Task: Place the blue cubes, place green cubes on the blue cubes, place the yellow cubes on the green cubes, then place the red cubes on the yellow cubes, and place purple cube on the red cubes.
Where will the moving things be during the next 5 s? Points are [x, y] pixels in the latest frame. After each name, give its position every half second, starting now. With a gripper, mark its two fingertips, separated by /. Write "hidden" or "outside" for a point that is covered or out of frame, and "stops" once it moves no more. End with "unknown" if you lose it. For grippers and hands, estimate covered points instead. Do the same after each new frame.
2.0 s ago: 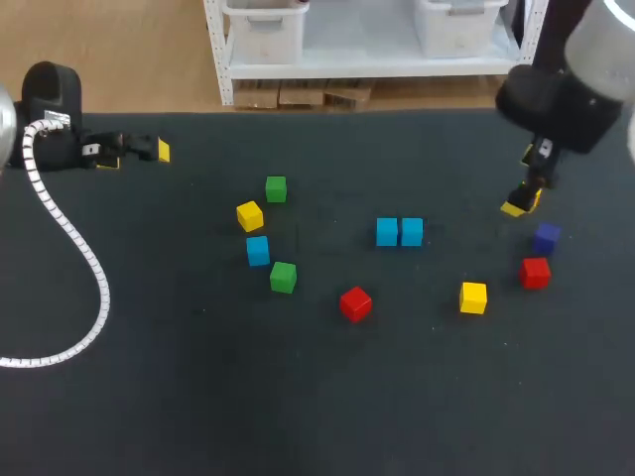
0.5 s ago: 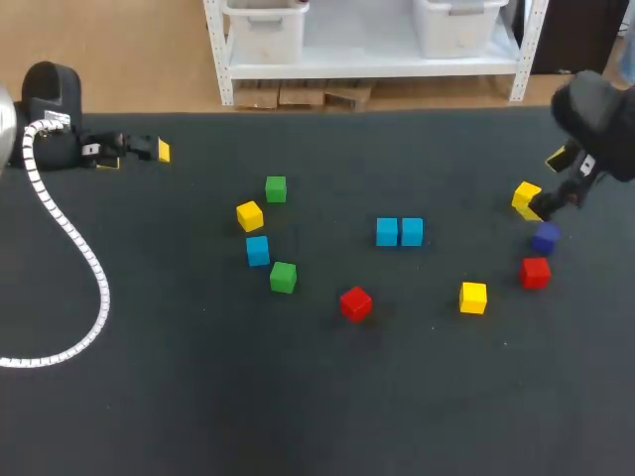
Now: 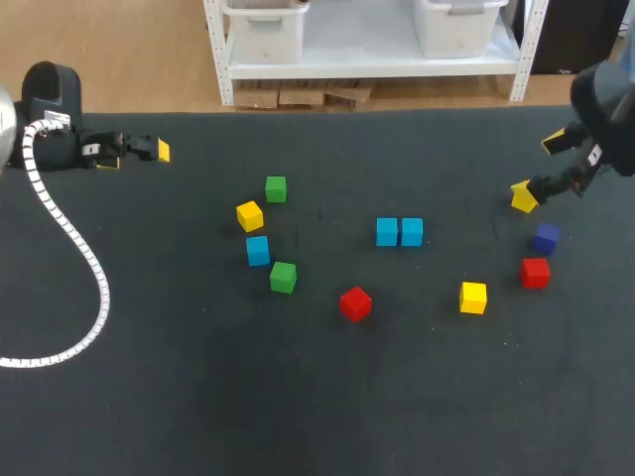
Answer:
robot's left gripper: [116, 161]/[164, 156] [116, 161]/[164, 156] [116, 161]/[164, 156] [116, 161]/[164, 156] [117, 162]/[164, 157] [135, 160]/[182, 174] [149, 160]/[194, 184] [156, 167]/[202, 191] [170, 176]/[214, 202] [182, 179]/[225, 204] [182, 179]/[223, 203]

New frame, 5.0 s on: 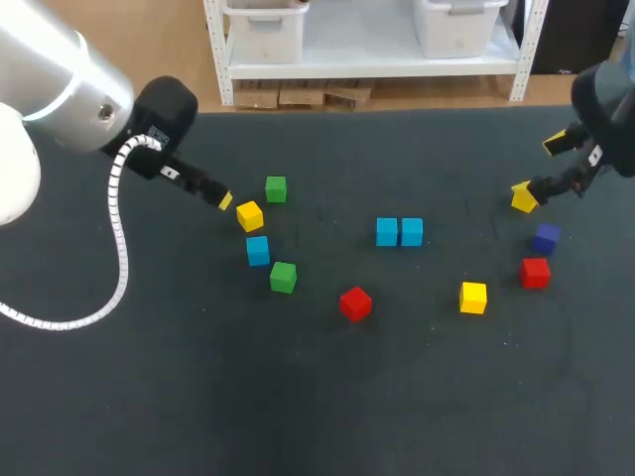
blue cube: [258, 251] [258, 251] [258, 251] [258, 251] [258, 251] [258, 251] [258, 251] [258, 251] [261, 247] [267, 236] [290, 228]
robot's left gripper: [182, 179]/[223, 203] [182, 180]/[223, 205] [201, 178]/[242, 211] [214, 181]/[253, 217] [239, 194]/[270, 235] [240, 210]/[261, 253] [253, 219]/[264, 262] [253, 230]/[259, 273] [256, 244]/[259, 264] [258, 242]/[261, 257] [287, 215]/[288, 230]

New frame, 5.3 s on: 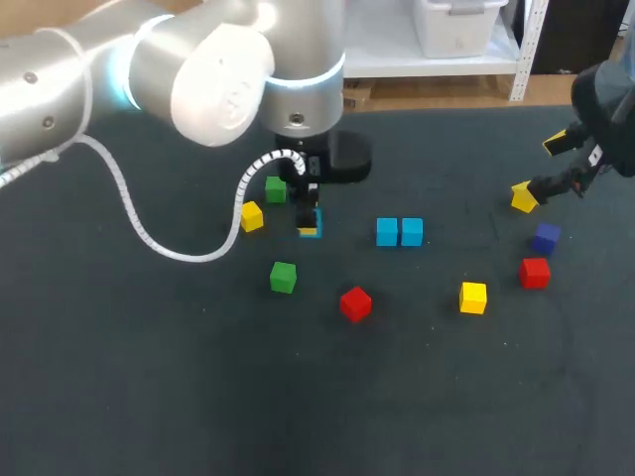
blue cube: [311, 223] [337, 227] [350, 224] [355, 225] [359, 225] [362, 228] stops
robot's left gripper: [311, 215]/[310, 230] [340, 219]/[335, 233] [350, 216]/[347, 230] [356, 215]/[355, 228] [360, 218]/[360, 231] [362, 222]/[363, 233] [361, 223]/[362, 235] [360, 217]/[363, 242] [331, 188]/[342, 221] [305, 188]/[322, 222] [274, 184]/[293, 221]

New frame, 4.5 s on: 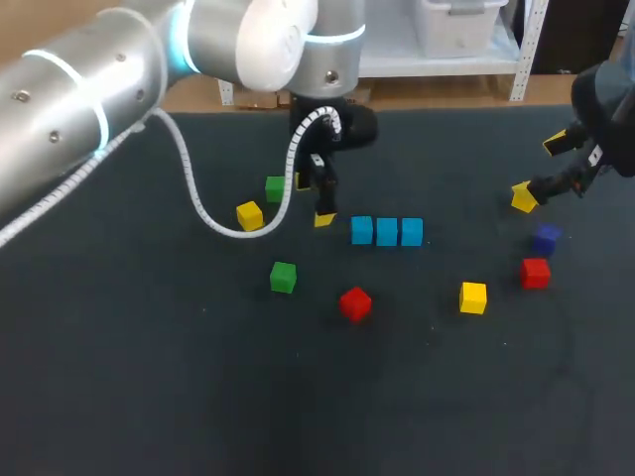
green cube: [276, 189] [276, 189] [276, 189] [276, 189] [276, 189] [275, 188] [274, 185] [285, 183] [310, 176] [341, 187] [357, 198]
robot's left gripper: [305, 188]/[322, 222] [274, 184]/[293, 221] [262, 175]/[271, 213] [273, 159]/[277, 196] [281, 165]/[281, 200] [276, 169]/[278, 201] [274, 180]/[275, 191] [278, 179]/[281, 190] [310, 169]/[312, 180] [349, 181]/[350, 193] [354, 192]/[355, 204]

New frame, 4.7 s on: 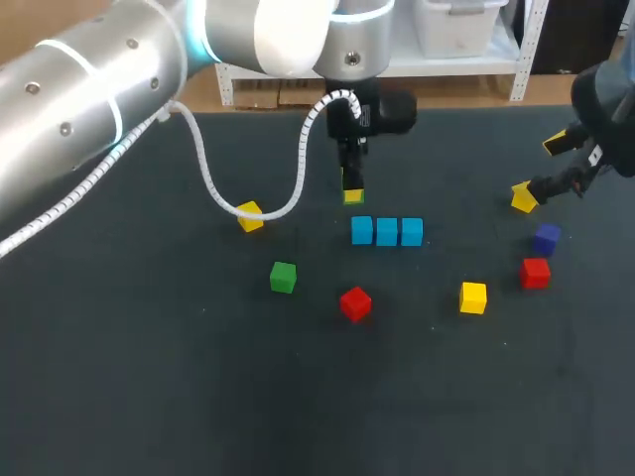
green cube: [353, 191] [360, 202] [367, 213] [370, 216] stops
robot's left gripper: [352, 185]/[353, 197] [359, 199]/[359, 212] [368, 213]/[368, 226] [370, 209]/[370, 222] [371, 208]/[372, 221] [370, 211]/[371, 224] [370, 205]/[372, 234] [350, 178]/[357, 213] [326, 194]/[326, 232] [283, 217]/[285, 257] [278, 237]/[269, 281]

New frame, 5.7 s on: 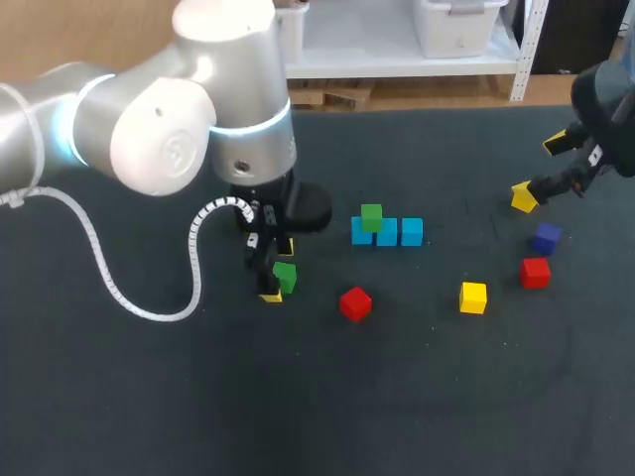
green cube: [283, 278] [283, 275] [290, 231] [326, 219] [377, 223] [409, 250] [435, 267] [449, 275] stops
robot's left gripper: [287, 254]/[275, 297] [288, 265]/[285, 280] [295, 221]/[293, 237] [331, 208]/[328, 225] [384, 211]/[380, 227] [421, 243]/[413, 257] [432, 251]/[421, 275] [378, 185]/[372, 233] [256, 159]/[274, 206] [201, 141]/[236, 181] [162, 116]/[210, 145]

